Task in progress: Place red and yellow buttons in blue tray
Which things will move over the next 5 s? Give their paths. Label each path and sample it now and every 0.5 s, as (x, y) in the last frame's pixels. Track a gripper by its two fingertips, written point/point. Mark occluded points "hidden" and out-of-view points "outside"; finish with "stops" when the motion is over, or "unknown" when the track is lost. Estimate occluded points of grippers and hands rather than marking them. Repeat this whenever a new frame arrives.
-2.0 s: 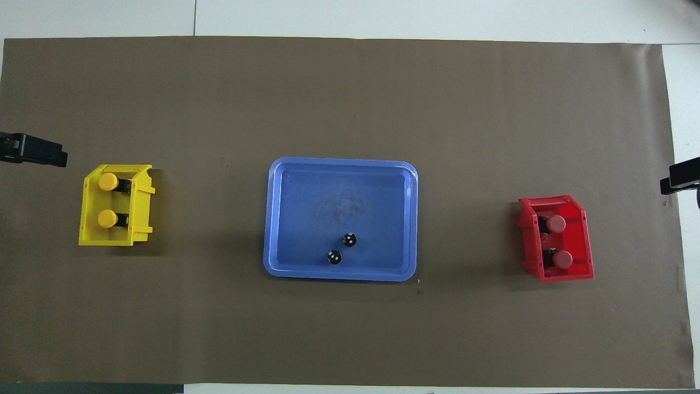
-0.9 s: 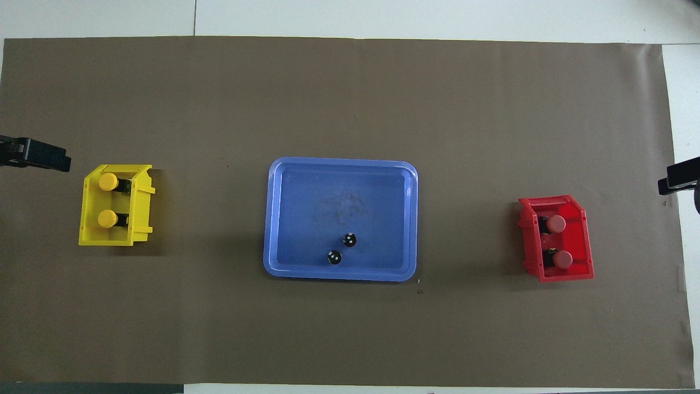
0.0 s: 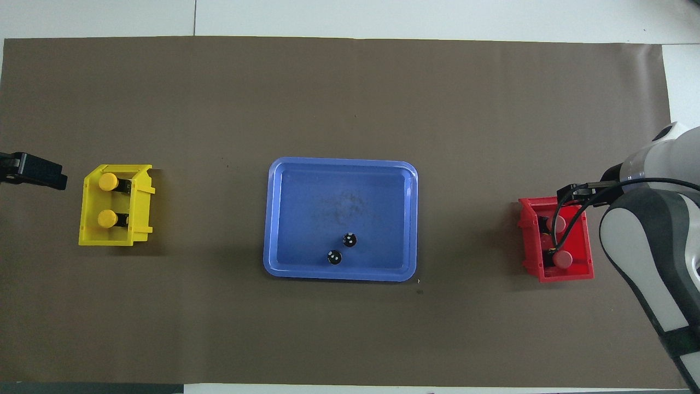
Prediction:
red button: (552, 224) (552, 224) (552, 224) (552, 224) (553, 224) (559, 223) (536, 189) (388, 187) hidden hidden hidden
robot's left gripper: (56, 182)/outside (57, 183)/outside (53, 184)/outside (36, 186)/outside (36, 186)/outside (36, 186)/outside (37, 185)/outside (52, 182)/outside (68, 183)/(13, 183) (95, 191)/(47, 191) (108, 182)/(71, 183)
robot's right gripper: (593, 201)/(561, 202) (577, 211)/(549, 211) (571, 217)/(545, 218) (567, 218)/(542, 220) (563, 221)/(542, 223) (570, 219)/(552, 221) (561, 180)/(540, 183) (394, 181)/(375, 180) (361, 199)/(343, 197) (367, 200)/(344, 198) (429, 171)/(384, 170)

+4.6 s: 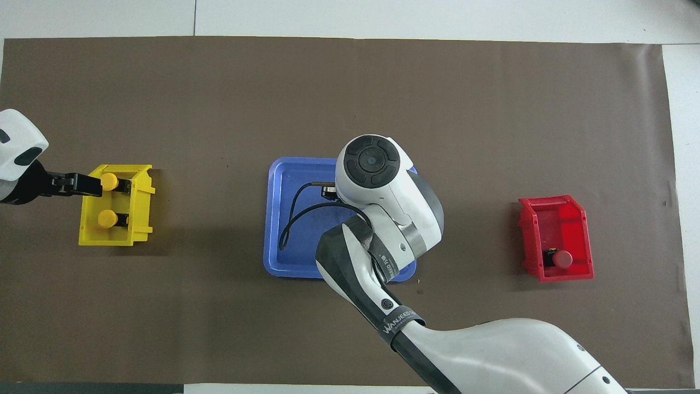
red button: (559, 258) (559, 258) (559, 258) (559, 258) (559, 258) (559, 258) (559, 258) (559, 258) (560, 251) (563, 226) (427, 185)
yellow button: (114, 183) (114, 183) (114, 183) (113, 182) (128, 175) (222, 172) (288, 189) hidden hidden (318, 201) (318, 201)
robot's left gripper: (97, 192)/(52, 192) (113, 179)/(78, 180) (120, 177)/(87, 178) (113, 180)/(94, 181) (93, 162)/(73, 163) (239, 165)/(219, 171) (299, 184)/(281, 190) (321, 197)/(304, 202) (328, 189)/(290, 201) (198, 157)/(148, 166) (94, 170)/(47, 175)
robot's right gripper: (370, 199)/(340, 196) (470, 166)/(424, 165) (584, 213)/(541, 217) (588, 242)/(555, 245) (577, 251)/(547, 253) (574, 253)/(546, 256) (576, 254)/(550, 257) (574, 255)/(553, 257) (572, 253)/(554, 255) (591, 225)/(571, 228) (440, 178)/(419, 178)

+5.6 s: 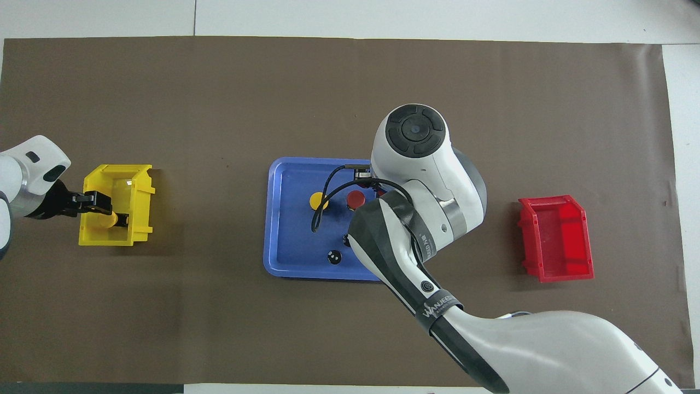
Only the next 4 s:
yellow button: (112, 219) (112, 219) (110, 218) (101, 207) (175, 185) (266, 196) (287, 199) stops
robot's left gripper: (104, 208)/(71, 210) (115, 216)/(83, 218) (120, 217)/(91, 219) (97, 207)/(77, 208) (183, 179)/(161, 184) (281, 193)/(262, 197) (293, 195)/(275, 199) (302, 198)/(273, 204) (255, 175)/(206, 184)
robot's right gripper: (395, 188)/(377, 187) (401, 195)/(383, 193) (412, 192)/(378, 189) (512, 157)/(463, 146) (687, 174)/(625, 163) outside/(642, 172) outside/(642, 176) outside/(640, 178) (674, 183)/(613, 179)

